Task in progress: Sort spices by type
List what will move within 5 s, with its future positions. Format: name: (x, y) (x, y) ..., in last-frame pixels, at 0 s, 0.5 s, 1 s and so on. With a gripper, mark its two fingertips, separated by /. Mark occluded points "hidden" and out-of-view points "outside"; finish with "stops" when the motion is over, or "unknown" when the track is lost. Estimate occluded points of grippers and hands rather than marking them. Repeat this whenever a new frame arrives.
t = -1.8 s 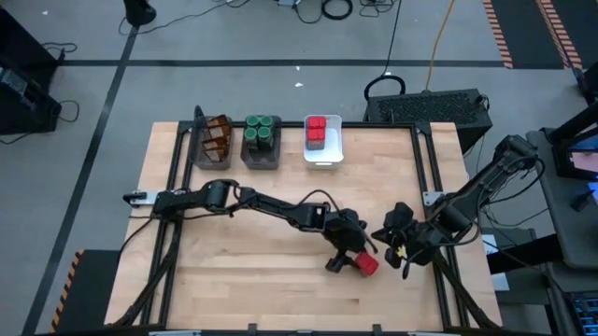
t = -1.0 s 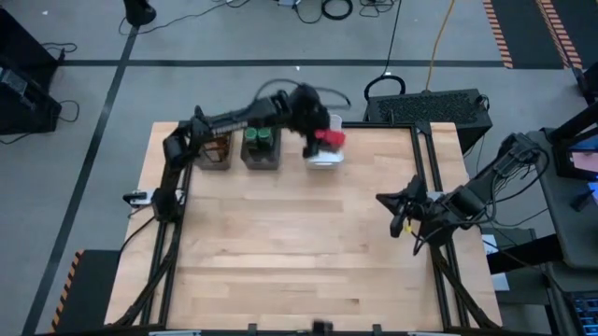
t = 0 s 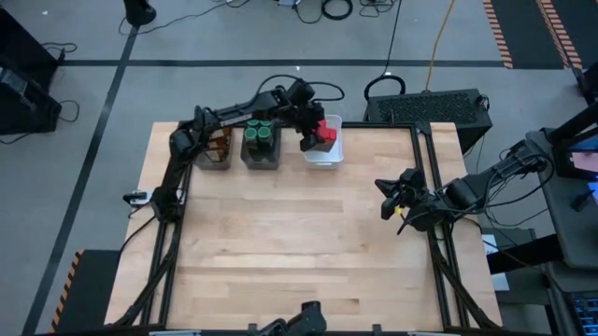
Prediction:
red-capped spice jar: (325, 140) (323, 147) (321, 150) stops
robot's left gripper: (323, 131)/(324, 141) (319, 135)/(321, 145) (319, 141)/(320, 151) (316, 137)/(319, 151) (317, 132)/(320, 148) (325, 126)/(329, 143) (330, 163)/(332, 182) (324, 195)/(324, 219) (282, 182)/(286, 203) (251, 170)/(256, 188) (241, 175)/(246, 190)
robot's right gripper: (376, 181)/(376, 181) (376, 181)/(376, 181) (375, 183)/(375, 183) (375, 184)/(375, 184) (374, 186)/(374, 186) (369, 192)/(369, 192) (359, 206)/(359, 206) (331, 220)/(331, 220) (316, 204)/(316, 204) (326, 190)/(326, 190) (336, 186)/(336, 186)

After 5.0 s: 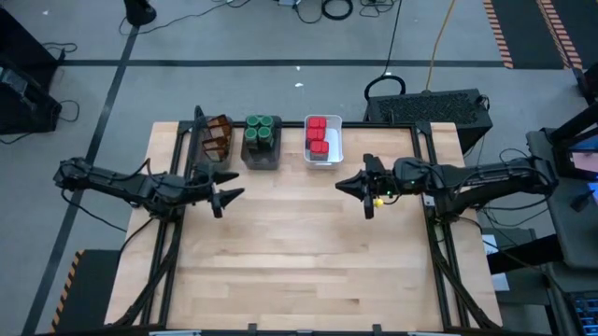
robot's left gripper: (241, 175)/(246, 190) (240, 180)/(245, 193) (240, 181)/(244, 195) (231, 180)/(234, 194) (226, 178)/(229, 191) (235, 186)/(236, 198) stops
robot's right gripper: (336, 186)/(336, 186) (349, 186)/(349, 186) (359, 190)/(359, 190) (362, 191)/(362, 191) (364, 195)/(364, 195) stops

